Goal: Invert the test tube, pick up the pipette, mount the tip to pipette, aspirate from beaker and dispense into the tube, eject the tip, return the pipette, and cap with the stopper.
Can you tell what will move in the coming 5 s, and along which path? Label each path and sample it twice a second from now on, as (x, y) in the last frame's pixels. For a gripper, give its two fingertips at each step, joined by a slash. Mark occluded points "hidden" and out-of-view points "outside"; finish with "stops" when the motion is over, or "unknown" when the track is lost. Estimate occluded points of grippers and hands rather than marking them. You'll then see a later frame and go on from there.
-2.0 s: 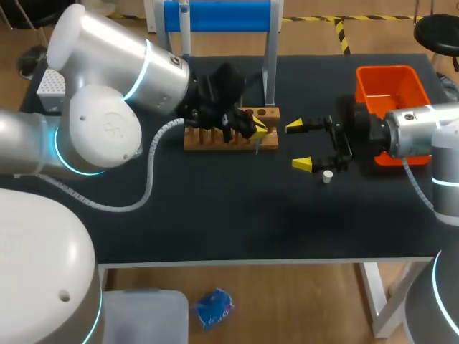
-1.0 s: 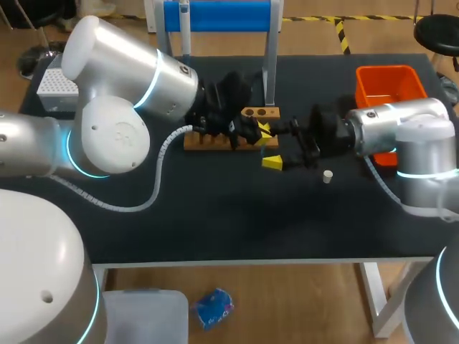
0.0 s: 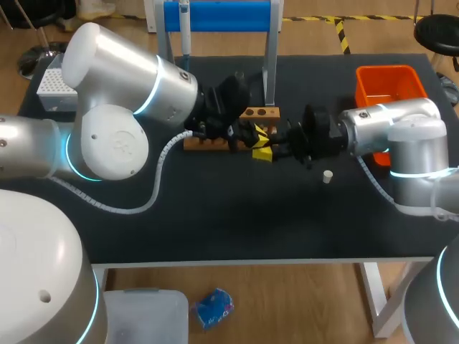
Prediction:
translucent blue pipette tip: (261, 148) (272, 150) (283, 151) (294, 152) (307, 154) (321, 157) (331, 160) stops
robot's left gripper: (266, 138)/(267, 141) (266, 139)/(267, 141) (253, 104)/(262, 125) (222, 79)/(239, 106) (221, 79)/(238, 106) (180, 57)/(206, 75) (173, 43)/(203, 52) (174, 40)/(206, 46) (173, 37)/(206, 42) (173, 33)/(196, 36) (178, 29)/(195, 31)
robot's right gripper: (250, 154)/(248, 148) (249, 153)/(249, 151) (257, 153)/(256, 151) (286, 159)/(285, 157) (292, 160)/(291, 158) (314, 165)/(314, 163) (319, 165)/(318, 163) stops

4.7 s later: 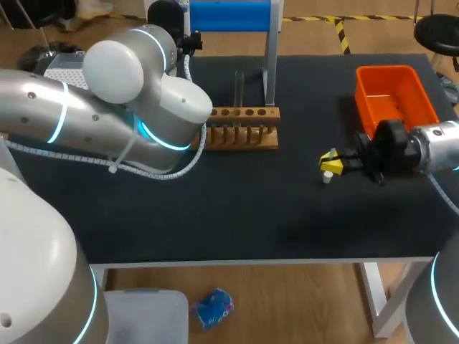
white and blue pipette: (186, 36) hidden hidden hidden hidden hidden hidden hidden hidden (208, 27) (231, 69)
robot's left gripper: (174, 30)/(195, 33) (179, 27)/(196, 30) (180, 25)/(195, 27) (179, 23)/(194, 25) (179, 24)/(192, 25) (180, 24)/(189, 25) (179, 16)/(188, 17) (179, 1)/(189, 2) (186, 3)/(195, 4) (208, 19)/(217, 24) (235, 54)/(242, 62)

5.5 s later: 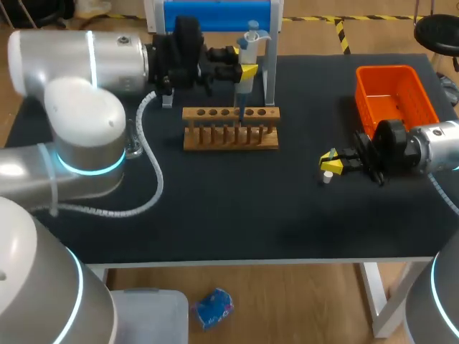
translucent blue pipette tip: (331, 160) (331, 160) (331, 160) (331, 160) (323, 158) (303, 153) (283, 149) (268, 144) (260, 139) (259, 135) (259, 134)
white and blue pipette: (247, 71) (248, 68) (255, 68) (261, 68) (265, 68) stops
robot's left gripper: (253, 58)/(257, 66) (256, 56)/(257, 64) (266, 62)/(268, 70) (273, 56)/(274, 64) stops
robot's right gripper: (319, 165)/(318, 163) (319, 165)/(318, 163) (319, 165)/(318, 163) (319, 165)/(318, 163) (317, 164)/(316, 162) (290, 155)/(289, 153) (262, 149)/(261, 147) (261, 149)/(260, 147) (250, 142)/(249, 140) (249, 138)/(248, 136) (249, 138)/(249, 136)

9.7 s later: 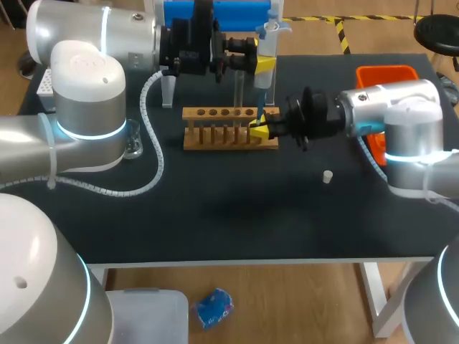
translucent blue pipette tip: (257, 128) (257, 129) (253, 130) (230, 131) (209, 130) (197, 122) (148, 117) (132, 122) (129, 120) (124, 120) (123, 123)
white and blue pipette: (265, 64) (265, 66) (261, 65) (237, 64) (212, 65) (194, 57) (137, 56) (115, 59) (113, 59) (109, 64) (109, 69)
robot's left gripper: (274, 53)/(276, 61) (274, 52)/(276, 60) (273, 55)/(275, 63) (242, 48)/(245, 56) (219, 52)/(222, 60) (203, 46)/(206, 54) (142, 43)/(144, 51) (120, 44)/(121, 52) (118, 43)/(119, 52) (114, 49)/(115, 57) (113, 53)/(114, 61)
robot's right gripper: (247, 131)/(247, 129) (247, 130)/(247, 128) (253, 143)/(247, 125) (263, 157)/(253, 128) (265, 157)/(256, 128) (254, 155)/(247, 126) (212, 165)/(212, 136) (192, 171)/(194, 141) (188, 175)/(196, 148) (171, 183)/(183, 156) (156, 181)/(171, 156)

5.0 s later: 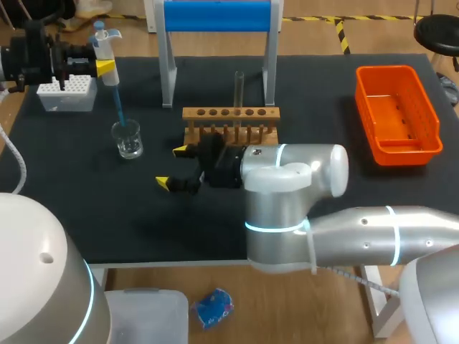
translucent blue pipette tip: (123, 123) (127, 130) (128, 135) (130, 139) (131, 141) stops
white and blue pipette: (109, 69) (113, 79) (116, 85) (119, 91) (120, 94) stops
robot's left gripper: (113, 54)/(114, 62) (117, 64)/(119, 72) (122, 73)/(124, 80) (123, 79)/(125, 86) (123, 81)/(125, 88) stops
robot's right gripper: (156, 180)/(171, 155) (152, 178)/(168, 154) (152, 178)/(168, 154) (152, 178)/(168, 154) (152, 178)/(168, 154) (152, 178)/(167, 154) (152, 178)/(167, 154) (160, 179)/(176, 154) (175, 164)/(189, 139) (191, 131)/(199, 102) (193, 89)/(197, 60)

